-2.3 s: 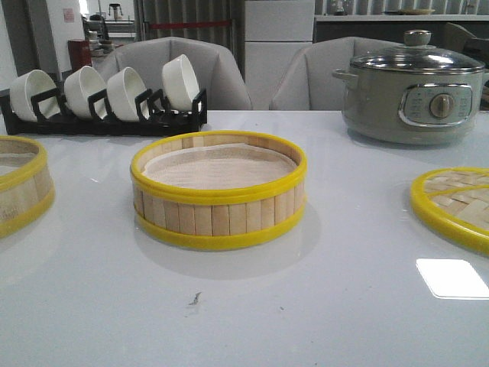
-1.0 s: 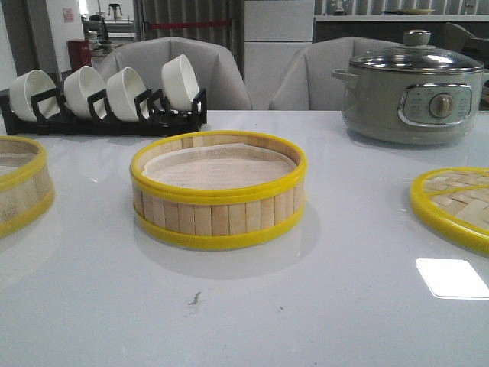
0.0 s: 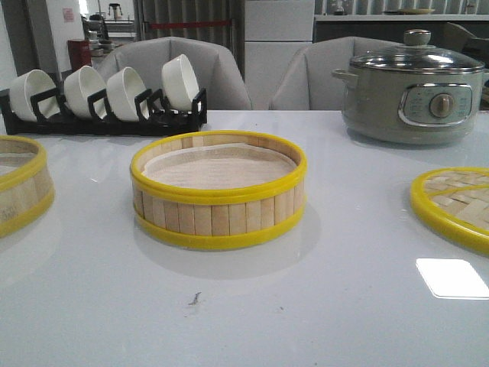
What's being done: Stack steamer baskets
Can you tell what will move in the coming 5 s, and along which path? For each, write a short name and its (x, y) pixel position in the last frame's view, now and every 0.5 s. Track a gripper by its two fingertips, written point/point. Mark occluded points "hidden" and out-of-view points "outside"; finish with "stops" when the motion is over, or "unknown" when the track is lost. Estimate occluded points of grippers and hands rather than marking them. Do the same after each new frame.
robot's left gripper: outside outside outside outside outside outside outside outside outside/(22, 145) outside/(4, 148) outside/(14, 157)

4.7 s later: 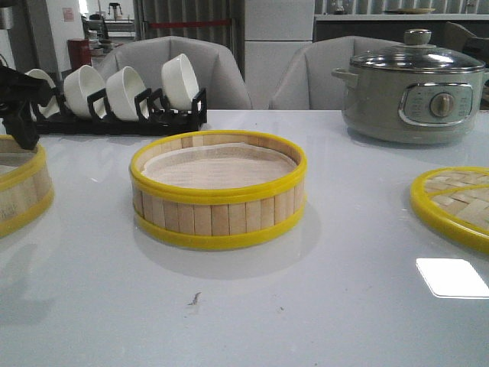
bamboo steamer basket with yellow rims: (0, 186) (0, 186) (0, 186) (1, 163) (62, 134) (169, 138) (208, 134) (218, 142) stops
robot's left gripper: outside/(6, 141) outside/(22, 156) outside/(30, 176) (10, 172)/(22, 173) (112, 89)/(122, 89) (239, 131)/(249, 133) (267, 115)/(278, 116) (282, 140)/(293, 142) (280, 137)/(300, 142) (273, 121)/(304, 130) (232, 5)/(242, 10)

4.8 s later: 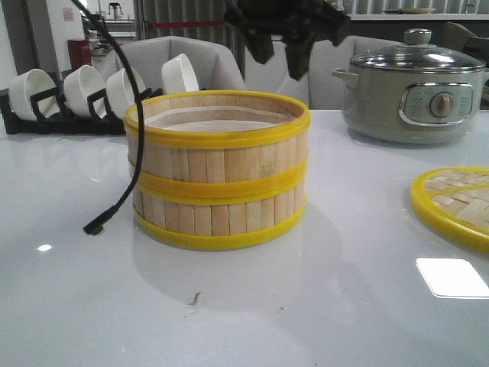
robot's left gripper: (253, 54)/(278, 66) outside outside outside outside outside outside outside stops

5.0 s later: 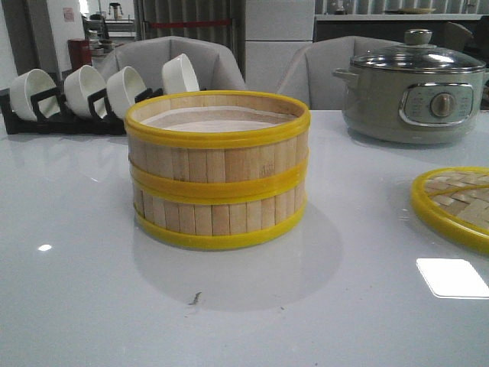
woven steamer lid with yellow rim: (487, 209) (487, 209) (487, 209) (487, 209) (487, 209) (487, 209) (487, 209) (471, 176) (449, 134) (427, 92) (288, 75)
robot's right gripper: outside outside outside outside outside outside outside outside outside (469, 75)/outside outside

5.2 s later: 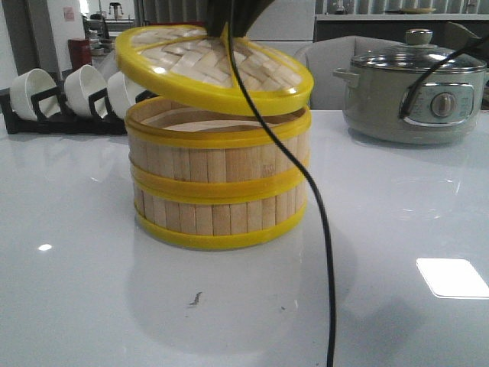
woven steamer lid with yellow rim: (215, 70) (218, 98) (218, 103) (217, 107) stops
robot's right gripper: (222, 15)/(241, 17) (216, 56)/(234, 56) (213, 58)/(232, 58) (210, 62)/(229, 62) (201, 58)/(230, 60) outside outside outside outside stops

